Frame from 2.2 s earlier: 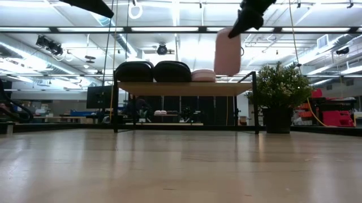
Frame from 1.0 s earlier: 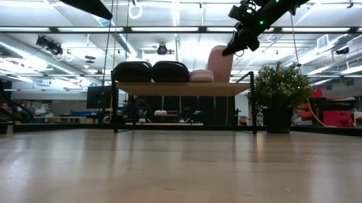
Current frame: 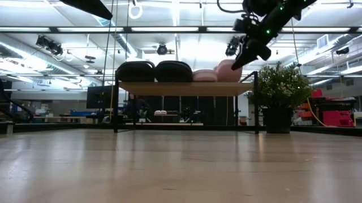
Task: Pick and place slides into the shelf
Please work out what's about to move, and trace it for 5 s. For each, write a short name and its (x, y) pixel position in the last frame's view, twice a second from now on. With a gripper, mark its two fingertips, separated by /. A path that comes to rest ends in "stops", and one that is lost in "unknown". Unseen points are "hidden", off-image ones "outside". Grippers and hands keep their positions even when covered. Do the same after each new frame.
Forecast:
robot's left gripper: (111, 18)/(111, 18) (111, 18)/(111, 18) (111, 18)/(111, 18) (111, 18)/(111, 18) (111, 18)/(111, 18) (111, 19)/(111, 19) (112, 17)/(112, 17) (120, 24)/(120, 24) (149, 1)/(149, 1) (141, 14)/(141, 14) (111, 13)/(111, 13)
robot's right gripper: (232, 70)/(232, 69) (233, 78)/(232, 77) (232, 74)/(232, 74) (233, 75)/(233, 74) (233, 75)/(231, 73) (232, 73)/(230, 71) (226, 42)/(225, 41) (263, 47)/(263, 47) (281, 42)/(281, 42) (282, 50)/(282, 50) (275, 51)/(275, 51)

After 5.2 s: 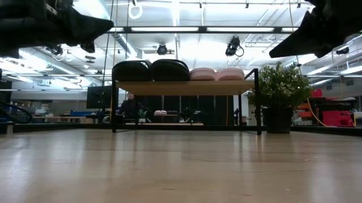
robot's left gripper: (111, 22)/(111, 22) (111, 23)/(111, 23) (101, 15)/(101, 15) (94, 21)/(94, 21) (89, 12)/(89, 12) (88, 14)/(88, 14) (88, 14)/(88, 14) (90, 22)/(90, 22) (91, 24)/(91, 24) stops
robot's right gripper: (270, 55)/(270, 55) (270, 56)/(270, 56) (269, 54)/(269, 54) (268, 53)/(268, 53) (268, 53)/(268, 53) (273, 65)/(273, 65) (249, 69)/(249, 69) (260, 49)/(260, 49) (272, 49)/(272, 49) (280, 53)/(280, 53) (280, 54)/(280, 54)

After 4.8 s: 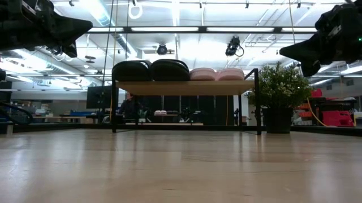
robot's left gripper: (91, 25)/(91, 25) (93, 43)/(92, 43) (92, 46)/(92, 45) stops

